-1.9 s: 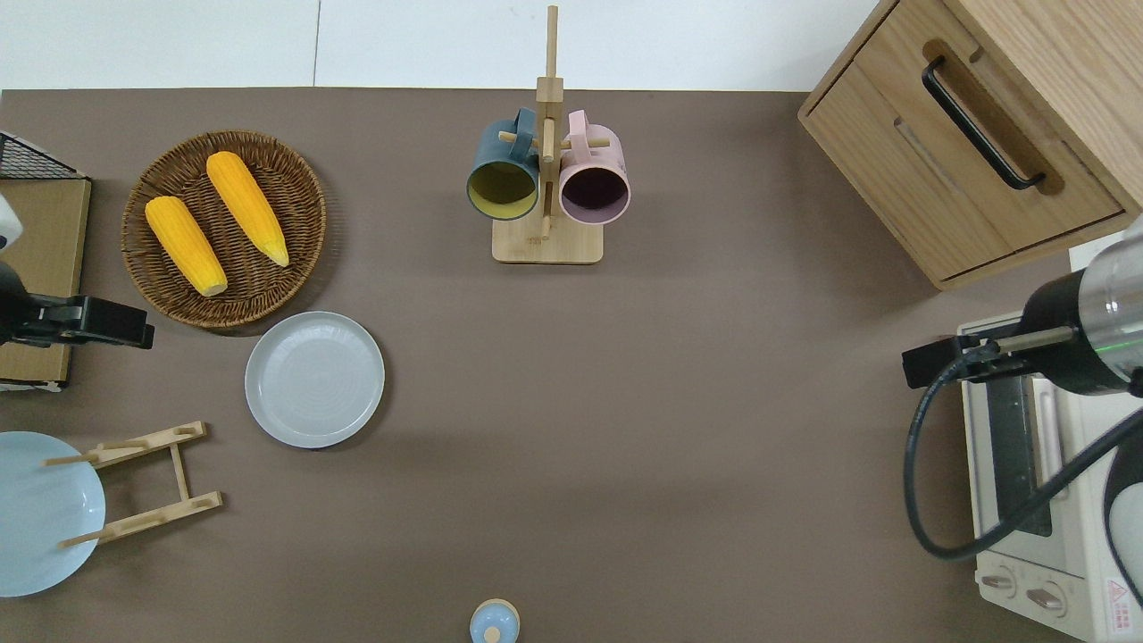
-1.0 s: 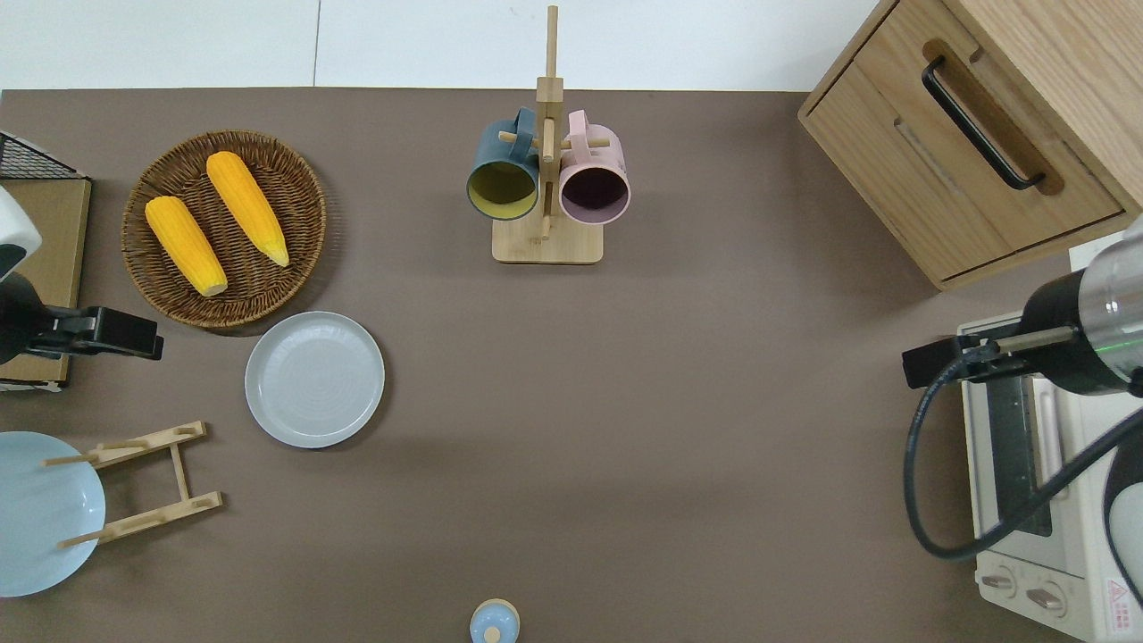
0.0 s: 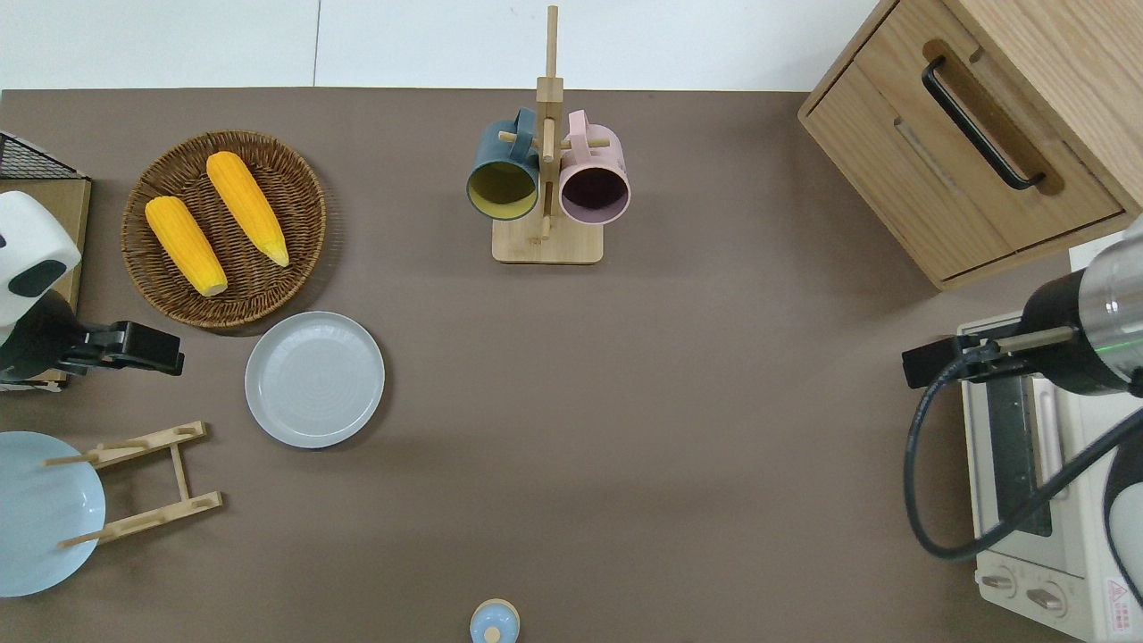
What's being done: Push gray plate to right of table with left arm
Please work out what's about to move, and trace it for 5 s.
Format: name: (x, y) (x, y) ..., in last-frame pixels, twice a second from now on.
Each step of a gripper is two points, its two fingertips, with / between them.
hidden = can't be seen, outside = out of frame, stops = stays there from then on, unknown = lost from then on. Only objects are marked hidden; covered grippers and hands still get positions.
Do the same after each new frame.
gray plate: (314, 379) (314, 379) (314, 379) (314, 379) (314, 379) (314, 379) (314, 379) (313, 379) (318, 381) (333, 385) (374, 387)
robot's left gripper: (178, 366)/(89, 367) (211, 362)/(129, 363) (242, 366)/(166, 367) (264, 372)/(194, 373) (269, 378)/(201, 380) (280, 394)/(216, 397) (285, 401)/(222, 404) (290, 403)/(235, 406) (267, 399)/(256, 400) (268, 395)/(265, 395) (316, 395)/(313, 396)

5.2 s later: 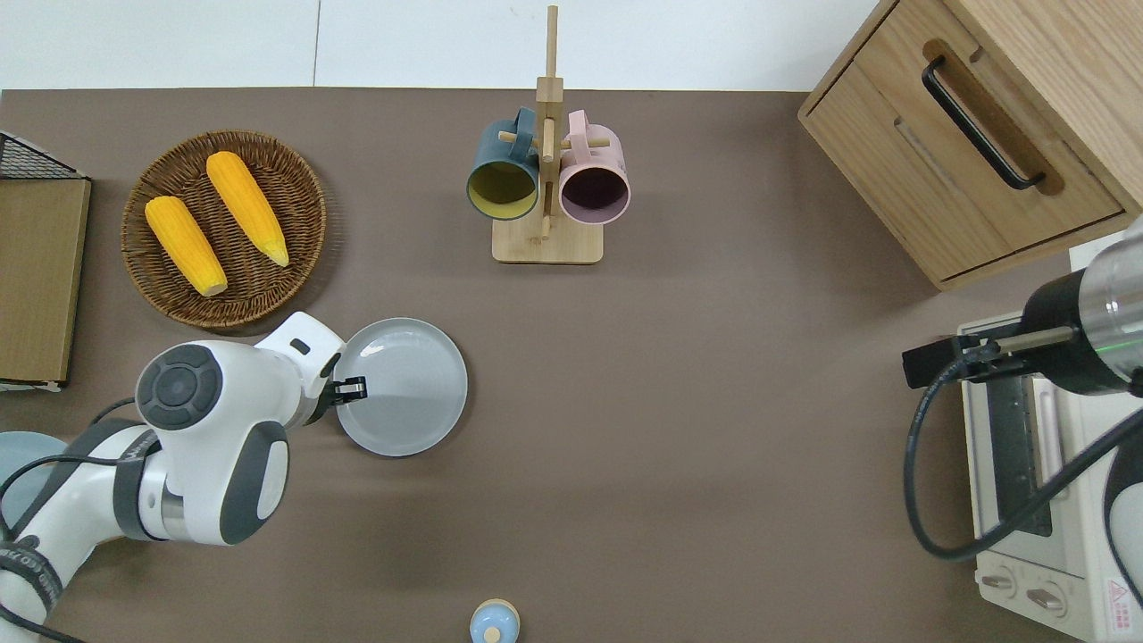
gray plate: (400, 386) (455, 394) (535, 401) (617, 408) (682, 416) stops
robot's left gripper: (343, 397)/(341, 398) (398, 408)/(395, 408) (467, 421)/(465, 421) (568, 432)/(566, 433) (625, 442)/(623, 443) (634, 439)/(610, 449) (645, 419)/(586, 442) (581, 355)/(509, 370) (436, 327)/(348, 331) (293, 335)/(194, 332) (232, 417)/(128, 409)

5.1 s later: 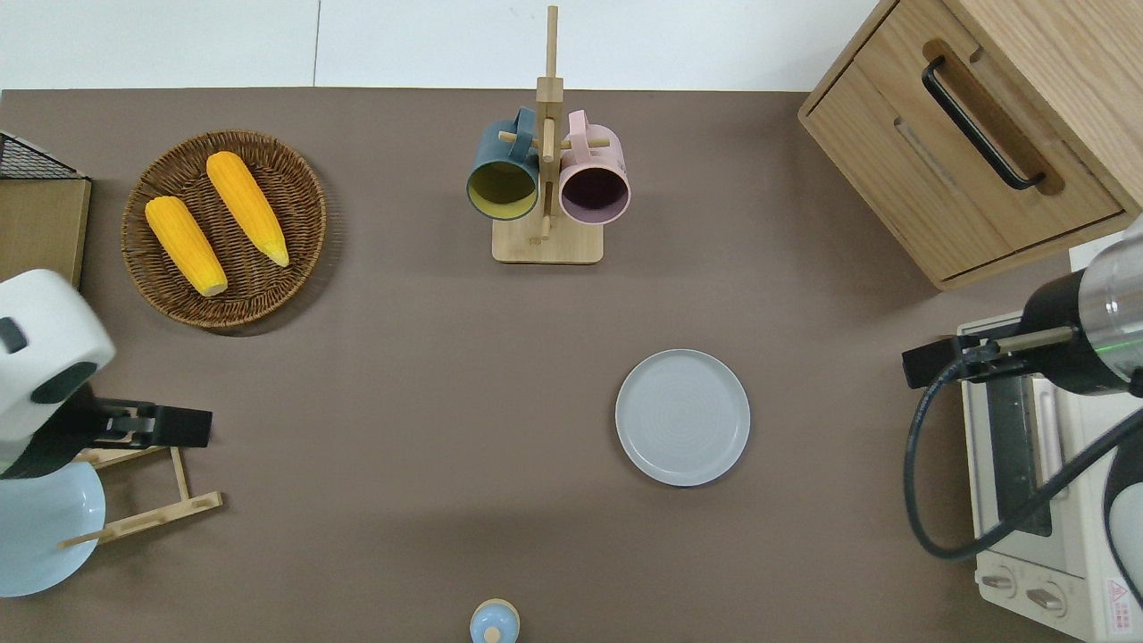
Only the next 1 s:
robot's left gripper: (210, 428)/(106, 423) (221, 446)/(117, 459) (233, 405)/(135, 417)

